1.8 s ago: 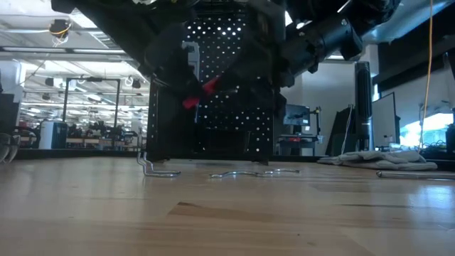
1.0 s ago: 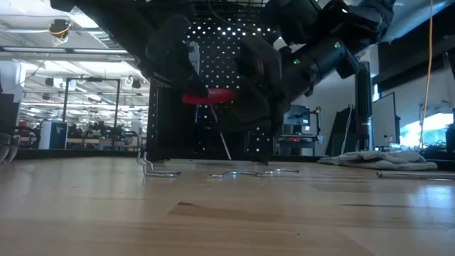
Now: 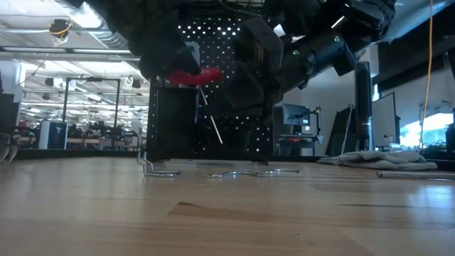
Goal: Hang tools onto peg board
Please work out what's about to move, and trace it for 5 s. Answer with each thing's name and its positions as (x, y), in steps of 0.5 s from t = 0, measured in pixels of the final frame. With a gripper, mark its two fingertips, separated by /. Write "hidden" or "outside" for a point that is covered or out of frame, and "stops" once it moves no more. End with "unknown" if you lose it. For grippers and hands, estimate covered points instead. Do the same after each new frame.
red T-handle hex key: (198, 89) (192, 84) (154, 44) (149, 44) (164, 68) (170, 79) stops
robot's left gripper: (195, 84)/(199, 74) (198, 83)/(198, 81) (153, 39)/(154, 38) (147, 36)/(148, 35) (165, 67)/(166, 67) (175, 91)/(176, 91) (162, 66)/(166, 64) (110, 66)/(109, 57) (120, 122)/(115, 115) (101, 137)/(90, 131) (92, 138)/(80, 132)
robot's right gripper: (206, 108)/(206, 108) (205, 106)/(206, 107) (216, 77)/(218, 84) (217, 79)/(218, 87) (217, 80)/(219, 87) (217, 80)/(219, 88) (218, 81)/(219, 89) (219, 83)/(220, 90) (215, 95)/(216, 102) (175, 117)/(178, 123) (148, 156)/(155, 156)

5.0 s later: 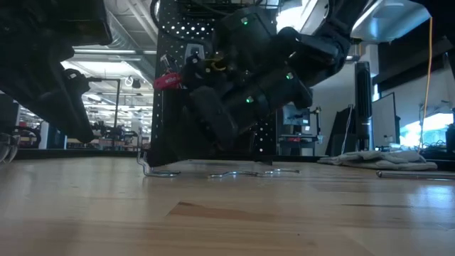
double-prong metal peg hook: (158, 167) (171, 142) (185, 118) (210, 85) (223, 77) (237, 69) (248, 63) (248, 63) hidden hidden hidden
curved metal peg hook: (236, 174) (236, 174) (236, 174) (236, 174) (236, 174) (236, 174) (236, 174) (236, 174) (235, 174) (229, 175) (224, 176)
robot's left gripper: (92, 138)/(80, 132) (99, 134)/(93, 126) (125, 120)/(125, 116) (132, 113)/(141, 100) (147, 110)/(160, 101) (146, 113)/(157, 104) (147, 110)/(158, 102) stops
robot's right gripper: (148, 156)/(155, 156) (144, 162)/(149, 161) (149, 162)/(149, 162) (198, 86)/(198, 86) (232, 96)/(232, 96) (227, 114)/(231, 115) (265, 113)/(265, 115) (247, 138)/(244, 140) (236, 168)/(236, 167) (239, 191)/(239, 189) (238, 182)/(238, 182)

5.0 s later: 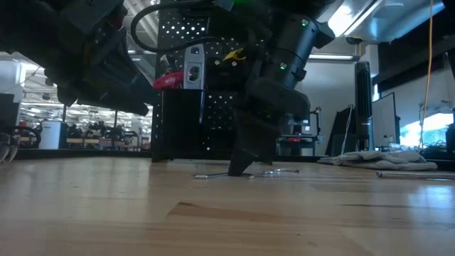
curved metal peg hook: (224, 176) (236, 173) (249, 170) (256, 168) (256, 168) (256, 168) (256, 168) (260, 168) (260, 169) (257, 164) (246, 163)
robot's left gripper: (148, 109)/(159, 100) (149, 109)/(159, 100) (149, 109)/(159, 100) (177, 116)/(186, 107) (253, 105)/(266, 101) (259, 150)/(261, 154) (262, 169)/(260, 173) (256, 177)/(255, 177) (257, 178)/(257, 179) (261, 170)/(261, 170) (257, 147)/(257, 147)
robot's right gripper: (238, 182)/(238, 182) (246, 136)/(246, 136) (243, 109)/(243, 109) (300, 95)/(300, 95) (356, 100)/(356, 101) (356, 95)/(356, 95) (355, 94)/(355, 94) (354, 93)/(354, 93) (354, 92)/(354, 92) (357, 98)/(357, 98) (348, 118)/(349, 118)

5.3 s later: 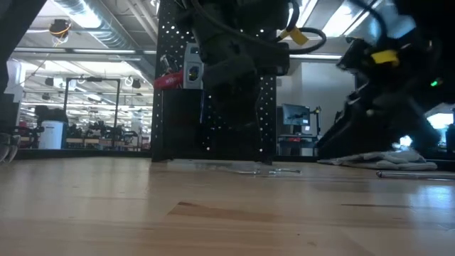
robot's left gripper: (257, 147)/(257, 147) (240, 162)/(240, 162) (242, 170)/(240, 173) (241, 177)/(240, 180) (239, 192)/(239, 192) (247, 188)/(247, 188) (253, 171)/(253, 171) (253, 165)/(253, 165) (253, 165)/(253, 165) (246, 166)/(246, 166) (244, 167)/(244, 167)
robot's right gripper: (319, 153)/(318, 146) (309, 163)/(308, 155) (303, 155)/(300, 149) (301, 153)/(299, 147) (277, 172)/(273, 160) (261, 175)/(258, 163) (259, 174)/(255, 161) (262, 179)/(258, 165) (262, 179)/(260, 173) (260, 174)/(258, 168) (261, 179)/(255, 166)

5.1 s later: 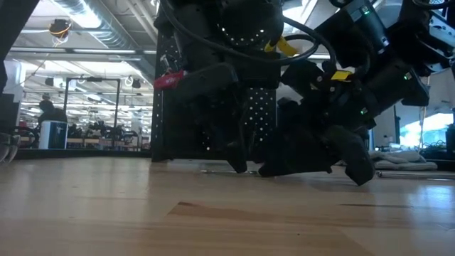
curved metal peg hook: (230, 172) (231, 173) (230, 173) (230, 173) (227, 173) (224, 172) (228, 165) (233, 157) (239, 152) (246, 129) (237, 99)
robot's left gripper: (244, 167)/(244, 167) (260, 146)/(260, 146) (235, 150)/(235, 150) (231, 171)/(227, 175) (225, 185)/(223, 185) (230, 180)/(230, 180) (237, 163)/(237, 163) (243, 156)/(243, 156) (239, 152)/(239, 152) (186, 100)/(184, 94) (170, 104)/(169, 95)
robot's right gripper: (261, 179)/(255, 166) (260, 176)/(252, 162) (266, 155)/(261, 144) (279, 159)/(274, 149) (279, 159)/(274, 149) (283, 173)/(274, 162) (262, 167)/(257, 154) (242, 175)/(240, 162) (242, 173)/(241, 171) (247, 135)/(247, 134) (236, 98)/(236, 98)

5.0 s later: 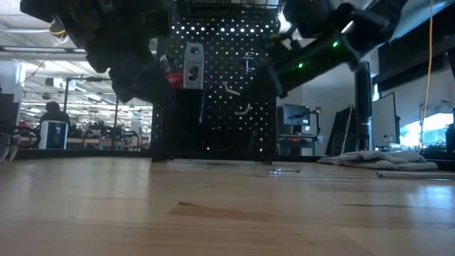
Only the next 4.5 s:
curved metal peg hook: (284, 171) (284, 171) (284, 171) (284, 171) (281, 172) (262, 173) (257, 174) (255, 175) (257, 175) (262, 175)
robot's left gripper: (170, 104)/(169, 95) (174, 105)/(174, 97) (179, 102)/(179, 94) (219, 121)/(222, 115) (257, 166)/(265, 164) (250, 186)/(257, 188) (251, 175)/(257, 176) (232, 158)/(239, 157) (241, 153)/(251, 151) (241, 172)/(252, 172)
robot's right gripper: (236, 98)/(236, 98) (233, 113)/(237, 114) (269, 89)/(268, 98) (292, 156)/(291, 154) (291, 171)/(291, 171) (285, 174)/(285, 174) (283, 172)/(283, 172) (274, 162)/(274, 162) stops

